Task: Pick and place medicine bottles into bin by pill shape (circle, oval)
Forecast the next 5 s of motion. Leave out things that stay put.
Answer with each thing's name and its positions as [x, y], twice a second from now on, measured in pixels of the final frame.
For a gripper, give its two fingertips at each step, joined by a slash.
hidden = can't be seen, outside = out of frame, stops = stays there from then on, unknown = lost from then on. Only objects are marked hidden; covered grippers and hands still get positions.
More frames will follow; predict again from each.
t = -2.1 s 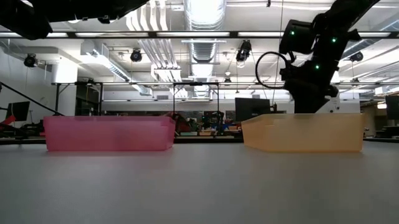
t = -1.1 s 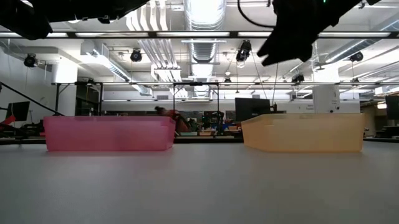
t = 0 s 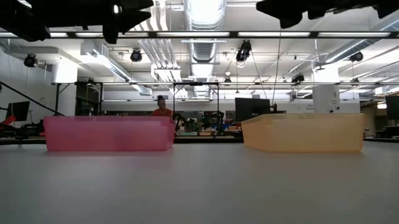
robot's left gripper: [149, 13]/[151, 4] [174, 7]/outside [200, 17]/[206, 4] [149, 26]/outside [9, 60]/[13, 44] outside outside outside outside outside outside
robot's right gripper: outside/[257, 1] outside outside outside outside outside stops

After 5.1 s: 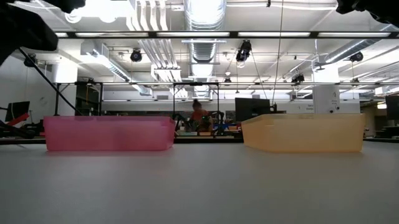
robot's left gripper: outside outside outside [64, 47]/[44, 33] outside outside outside outside outside outside outside

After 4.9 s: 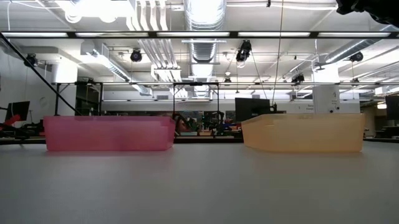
white medicine bottle: hidden hidden hidden hidden hidden [244, 13] [231, 50] [241, 58] [244, 52] [247, 53] [257, 64]
robot's left gripper: outside outside outside outside outside [228, 7]/outside [216, 51]/[221, 46] [228, 52]/[233, 47] [233, 44]/[237, 38] [233, 43]/[238, 36] [219, 25]/[223, 15]
robot's right gripper: outside outside outside outside outside outside [284, 9]/[277, 16] [259, 49]/[255, 51] [244, 58]/[242, 58] [243, 57]/[242, 57] [257, 70]/[258, 71]

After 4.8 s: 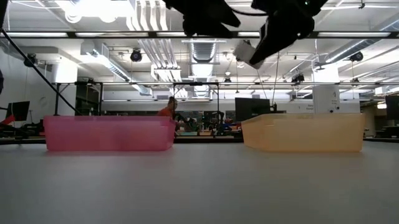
white medicine bottle: [248, 55] [268, 75] [274, 103] [279, 123] hidden hidden hidden hidden hidden hidden hidden
robot's left gripper: [229, 36]/[235, 26] [205, 28]/[209, 20] [179, 31]/[183, 27] [158, 16]/[161, 10] [155, 13]/[158, 6] [156, 12]/[159, 5] [156, 12]/[159, 5] [157, 13]/[160, 6] [165, 11]/[169, 3] stops
robot's right gripper: [247, 62]/[246, 62] [263, 79]/[269, 82] [265, 108]/[275, 110] [269, 130]/[281, 129] [272, 137]/[283, 136] [272, 144]/[287, 141] [271, 139]/[287, 136] [274, 85]/[287, 88] [331, 57]/[344, 68] outside outside

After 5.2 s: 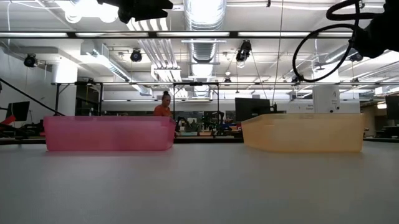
amber pill bottle: hidden hidden hidden [397, 116] [309, 78] [239, 58] [214, 62] [196, 77] [183, 85] [172, 83] [165, 79]
robot's left gripper: [165, 13]/[170, 6] [165, 14]/[170, 6] [165, 14]/[170, 6] [165, 14]/[170, 6] [170, 14]/[173, 5] [182, 38]/[179, 29] [166, 20]/[163, 9] [157, 28]/[153, 17] [152, 25]/[148, 13] [152, 47]/[148, 39] [156, 82]/[155, 83]
robot's right gripper: outside outside outside outside [290, 54]/[301, 72] [236, 47]/[242, 60] [218, 40]/[222, 54] [191, 62]/[195, 70] [186, 83]/[189, 89] [171, 73]/[174, 78] [168, 70]/[171, 76]

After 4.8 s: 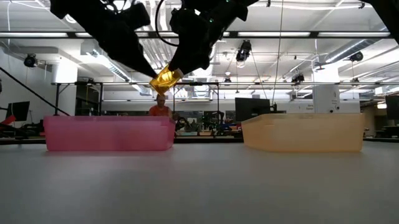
amber pill bottle: [166, 80] [164, 77] [164, 76] [165, 55] [162, 17] [161, 0] [163, 0] [163, 0] [162, 0] [163, 1] [159, 11]
robot's left gripper: [154, 73]/[152, 71] [159, 81]/[159, 82] [159, 82]/[159, 82] [161, 72]/[161, 71] [164, 9]/[162, 0] outside outside outside outside outside [161, 17]/[158, 9]
robot's right gripper: [168, 70]/[172, 76] [166, 68]/[169, 74] [166, 68]/[169, 74] [176, 38]/[179, 49] [189, 10]/[189, 23] outside outside outside outside outside/[168, 2] outside/[176, 4]

